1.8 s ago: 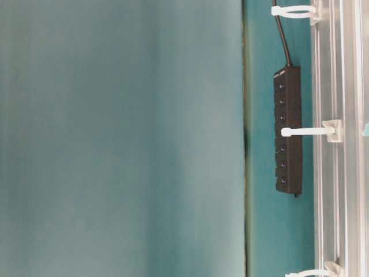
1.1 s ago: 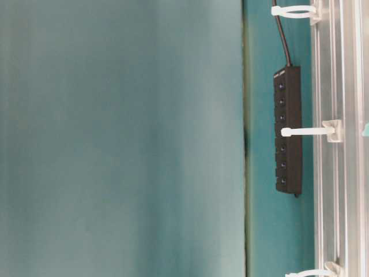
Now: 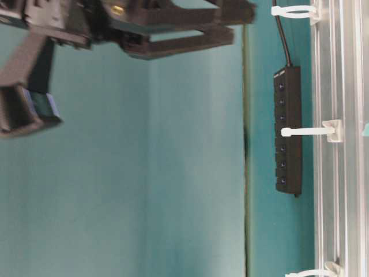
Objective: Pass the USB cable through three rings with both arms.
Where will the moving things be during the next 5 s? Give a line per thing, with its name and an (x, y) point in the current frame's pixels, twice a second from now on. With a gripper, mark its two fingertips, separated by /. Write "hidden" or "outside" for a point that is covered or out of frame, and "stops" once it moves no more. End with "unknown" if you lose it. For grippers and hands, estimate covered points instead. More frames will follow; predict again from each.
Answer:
black USB cable: hidden hidden hidden hidden hidden hidden hidden hidden (302, 40) (251, 25) (191, 7)
right gripper: (255, 13)/(234, 36) (348, 16)/(306, 40) (368, 22)/(336, 52) (368, 27)/(347, 53) (368, 32)/(358, 54) (368, 38)/(368, 55) (368, 38)/(368, 48) (368, 36)/(368, 41) (334, 13)/(330, 15) (267, 0)/(262, 1) (210, 0)/(206, 0)

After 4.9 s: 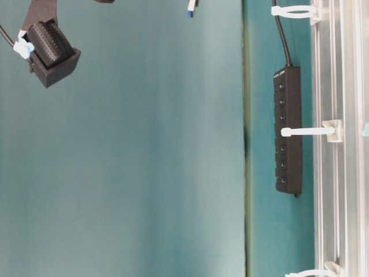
black USB cable: (191, 7) hidden hidden hidden (303, 4) (304, 13) (302, 20) (298, 23) (295, 24) (292, 25) (291, 25)
right gripper: (210, 0)/(206, 0) outside outside outside outside (320, 0)/(316, 0) (318, 0)/(314, 0) (316, 0)/(311, 0) (313, 0)/(309, 0) (310, 0)/(306, 0) (308, 0)/(304, 0)
left gripper: outside outside outside outside (99, 275)/(93, 273) (108, 266)/(101, 263) (132, 222)/(125, 218) (162, 159)/(155, 156) (205, 120)/(199, 117) (248, 81)/(242, 78) (286, 42)/(279, 40)

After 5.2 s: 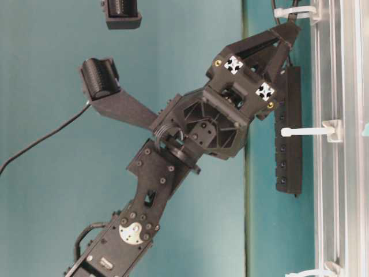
black USB cable: (291, 25) (288, 27) (289, 27) (290, 27) (293, 41) (273, 48) (266, 49) stops
right gripper: (307, 0)/(303, 0) (305, 0)/(301, 0) (305, 0)/(301, 0) (309, 0)/(298, 0) (304, 0)/(285, 0) (275, 0)/(254, 1) (272, 18)/(248, 22) (277, 40)/(251, 49) (278, 47)/(262, 53) (276, 52)/(269, 56) (276, 56)/(269, 60)
left gripper: (298, 25)/(291, 24) (307, 28)/(290, 31) (304, 26)/(296, 25) (306, 25)/(299, 24) (307, 55)/(301, 53) (279, 67)/(273, 65) (270, 67)/(263, 65) (267, 66)/(261, 64) (265, 64)/(258, 61) (262, 66)/(254, 63) (245, 94)/(234, 91)

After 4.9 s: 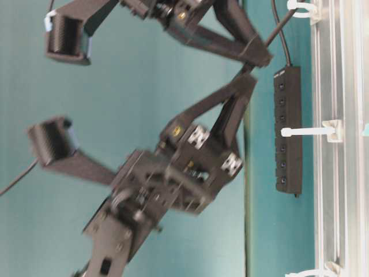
black USB cable: (262, 50) (276, 48) (302, 47) (310, 56) (313, 66) (317, 76) (315, 85) (312, 89) (312, 92) (313, 94) (317, 98)
right gripper: (271, 60)/(264, 64) (293, 42)/(287, 46) (318, 36)/(313, 41) (326, 50)/(321, 54) (329, 67)/(324, 70) (333, 84)/(328, 87) (330, 100)/(325, 104) (326, 110)/(321, 114) (325, 114)/(320, 118) (326, 115)/(321, 119) (334, 111)/(321, 113)
left gripper: (254, 77)/(244, 74) (215, 148)/(199, 144) (194, 197)/(182, 189) (192, 210)/(182, 201) (193, 215)/(183, 206) (195, 221)/(184, 211) (215, 228)/(203, 217) (259, 212)/(241, 204) (297, 179)/(274, 176) (326, 146)/(302, 147) (329, 157)/(312, 157)

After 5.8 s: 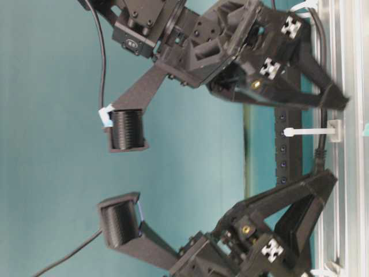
black USB cable: (324, 106) (315, 113) (306, 119) (301, 124) (300, 125) (300, 125) (303, 123) (319, 121) (327, 129) (324, 137) (324, 137)
right gripper: (348, 104)/(323, 103) (323, 140)/(297, 133) (299, 177)/(271, 164) (283, 201)/(260, 190) (279, 207)/(273, 210) (282, 204)/(276, 207) (296, 190)/(291, 193) (322, 189)/(317, 192) (338, 204)/(333, 206) (336, 220)/(331, 223) (336, 229)/(331, 231)
left gripper: (334, 175)/(327, 172) (309, 194)/(302, 191) (285, 213)/(277, 210) (270, 225)/(262, 221) (270, 224)/(262, 220) (263, 227)/(255, 222) (227, 242)/(214, 228) outside outside outside outside

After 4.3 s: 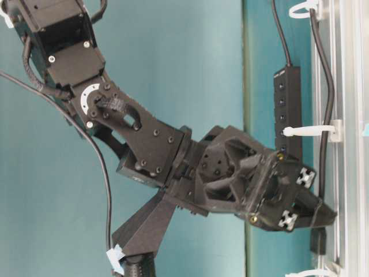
right gripper: (336, 217)/(332, 220) (336, 225)/(331, 228) (335, 236)/(331, 238) (331, 256)/(327, 259) (330, 264)/(325, 266) (329, 266)/(325, 268) (330, 267)/(326, 269) (330, 267)/(326, 269) (332, 267)/(328, 270) (334, 269)/(329, 271) (352, 276)/(329, 274)

